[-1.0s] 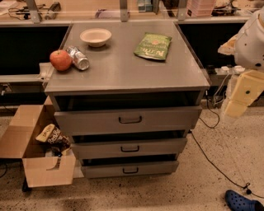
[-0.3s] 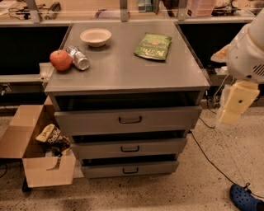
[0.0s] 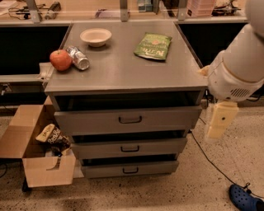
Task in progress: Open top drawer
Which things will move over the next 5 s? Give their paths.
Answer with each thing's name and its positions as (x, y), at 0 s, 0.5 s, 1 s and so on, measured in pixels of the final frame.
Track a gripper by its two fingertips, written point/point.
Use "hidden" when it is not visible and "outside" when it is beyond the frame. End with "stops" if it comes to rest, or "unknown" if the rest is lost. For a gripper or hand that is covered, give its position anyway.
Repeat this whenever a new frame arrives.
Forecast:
gray top drawer: (128, 115) (128, 115) (128, 115) (128, 115) (128, 115) (128, 115) (128, 115) (128, 119) (129, 123) stops
robot gripper with yellow fingers: (198, 72)/(210, 141) (178, 93)/(197, 154) (170, 103)/(190, 159) (166, 103)/(186, 154) (162, 104)/(181, 150) (158, 104)/(176, 147) (156, 104)/(172, 144) (157, 113)/(168, 140) (158, 121)/(163, 136) (159, 119)/(166, 141) (160, 110)/(175, 154)

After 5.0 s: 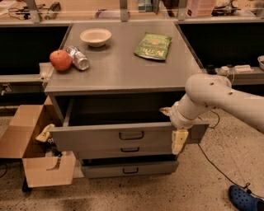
gray top drawer: (129, 124) (129, 124) (129, 127) (129, 130) (129, 133) (130, 135) (130, 136) stops
robot gripper with yellow fingers: (160, 110)/(175, 154) (159, 115)/(178, 160) (162, 123)/(177, 159) (166, 131)/(174, 154) (169, 137)/(174, 155) (171, 142)/(176, 159) (172, 145)/(176, 162) (172, 145)/(177, 162) (172, 145)/(177, 162) (173, 139)/(186, 174) (171, 130)/(191, 179)

